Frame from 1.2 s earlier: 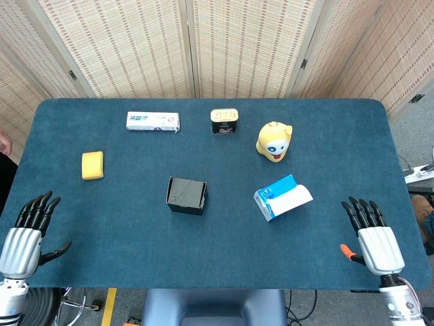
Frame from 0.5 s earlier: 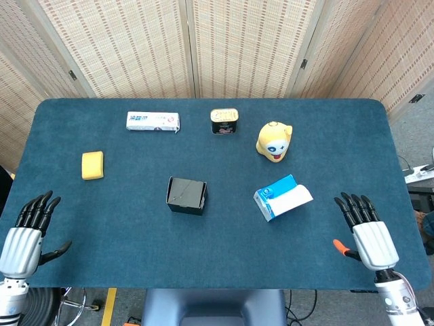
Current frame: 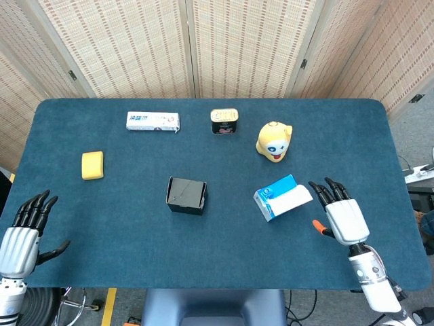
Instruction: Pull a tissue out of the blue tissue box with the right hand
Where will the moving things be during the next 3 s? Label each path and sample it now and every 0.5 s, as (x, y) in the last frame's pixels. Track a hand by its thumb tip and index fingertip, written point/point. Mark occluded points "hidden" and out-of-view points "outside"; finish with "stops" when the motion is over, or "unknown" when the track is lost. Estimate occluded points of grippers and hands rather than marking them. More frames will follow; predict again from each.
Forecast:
white tissue: (290, 200) (289, 200) (290, 200) (299, 219) (313, 239) (327, 241) (337, 240)
right robot hand: (313, 221)/(309, 183) (297, 212)/(294, 192) (299, 209)/(300, 199) (316, 230)/(317, 222) (332, 251)/(328, 230) (341, 250)/(332, 204) (350, 248)/(343, 196)

